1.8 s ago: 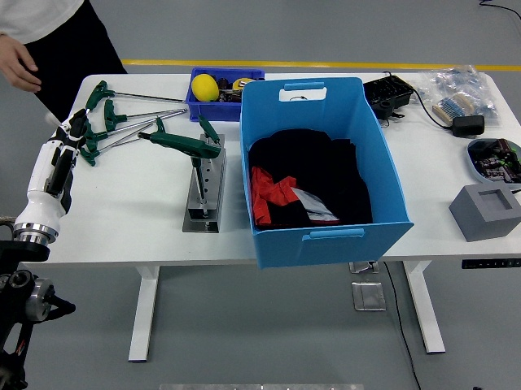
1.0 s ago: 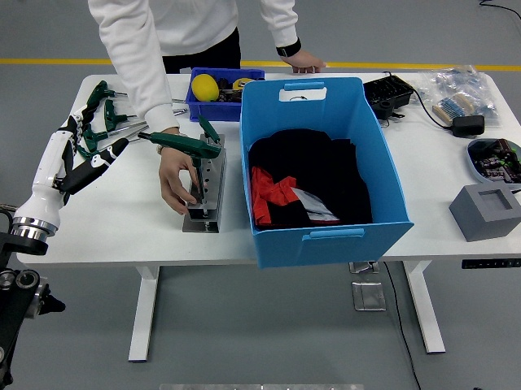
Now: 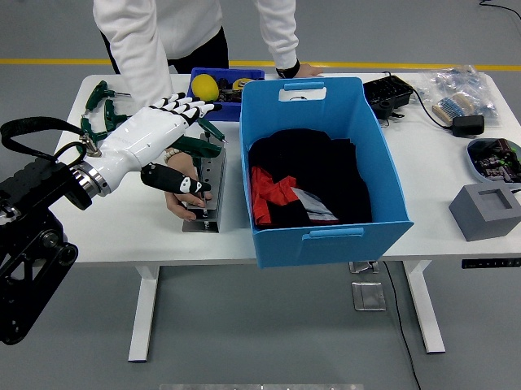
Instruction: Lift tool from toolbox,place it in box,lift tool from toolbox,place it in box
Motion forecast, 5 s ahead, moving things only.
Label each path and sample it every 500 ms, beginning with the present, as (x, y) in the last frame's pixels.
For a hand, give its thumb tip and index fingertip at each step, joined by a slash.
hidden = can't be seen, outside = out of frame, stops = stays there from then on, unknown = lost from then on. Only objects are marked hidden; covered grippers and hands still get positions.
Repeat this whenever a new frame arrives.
large green T-handle hex key: (191, 161) (191, 161) (191, 161) (191, 161) (190, 161) (193, 157) (197, 153) (196, 141) (195, 124) (199, 105) (238, 87)
white and black robot hand: (210, 187)/(221, 106) (209, 177)/(212, 119) (212, 176)/(206, 135) (212, 178)/(196, 136) (208, 174)/(186, 134) (210, 166)/(183, 128) (213, 161)/(184, 124) (212, 147)/(184, 112) (210, 128)/(181, 94) (214, 110)/(184, 72) (253, 91)/(223, 48)
human hand on the left: (211, 196)/(204, 205) (211, 196)/(204, 205) (210, 196)/(204, 205) (210, 196)/(204, 205) (209, 196)/(204, 205) (210, 194)/(204, 204) (211, 190)/(204, 204) (209, 188)/(202, 203) (203, 166)/(196, 182) (202, 139)/(194, 154) (216, 147)/(210, 151)

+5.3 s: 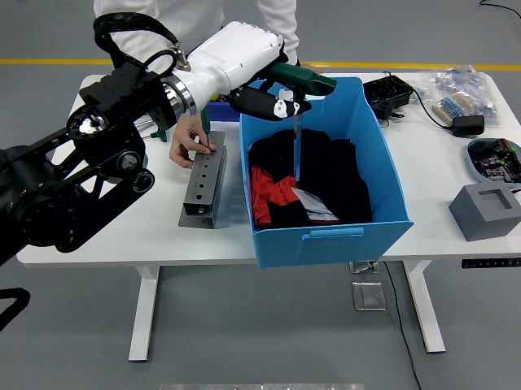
large green T-handle hex key: (296, 101) (317, 168) (342, 210) (355, 220) stops
white and black robot hand: (310, 106)/(286, 61) (319, 174)/(316, 136) (331, 168)/(333, 130) (315, 122)/(319, 79) (259, 113)/(256, 73) (215, 104)/(197, 78) (178, 132)/(181, 122) (188, 126)/(195, 137) (187, 122)/(200, 140) (182, 115)/(200, 134) (184, 110)/(200, 130)

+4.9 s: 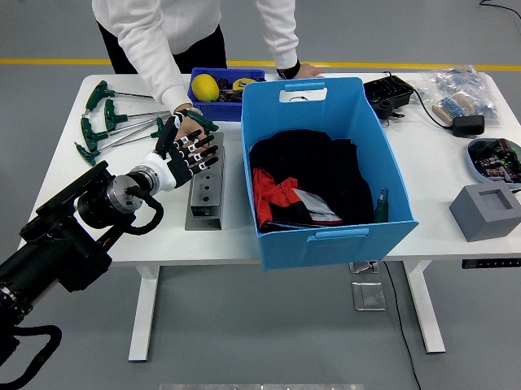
small green T-handle hex key: (203, 132) (202, 131) (203, 131) (206, 129) (211, 118) (226, 93) (277, 84) (319, 149) (308, 166) (321, 182) (322, 184)
white and black robot hand: (185, 112)/(200, 132) (183, 103)/(201, 125) (188, 99)/(211, 124) (188, 98)/(217, 121) (193, 82)/(222, 110) (204, 52)/(240, 81) (256, 38)/(287, 67) (330, 116)/(331, 134) (331, 144)/(323, 144) (335, 167)/(317, 136) (350, 149)/(344, 102)
human hand on the left: (211, 148)/(208, 154) (211, 147)/(208, 154) (214, 147)/(209, 154) (215, 146)/(210, 155) (218, 143)/(212, 156) (203, 132)/(197, 147) (149, 87)/(147, 99) (213, 45)/(216, 50) (140, 27)/(152, 31) outside outside

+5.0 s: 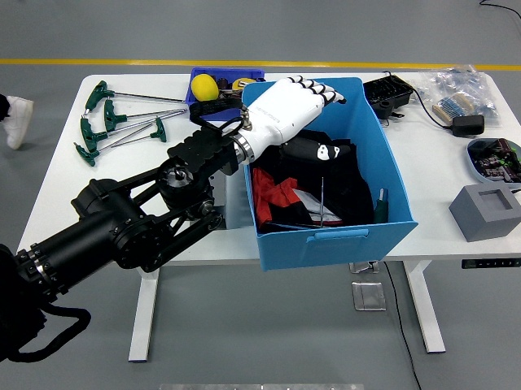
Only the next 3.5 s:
white and black robot hand: (350, 149)/(344, 102) (221, 111)/(213, 66) (134, 120)/(118, 89) (98, 125)/(88, 112) (79, 110)/(87, 116) (90, 115)/(99, 125) (93, 111)/(99, 120) (70, 118)/(90, 114)

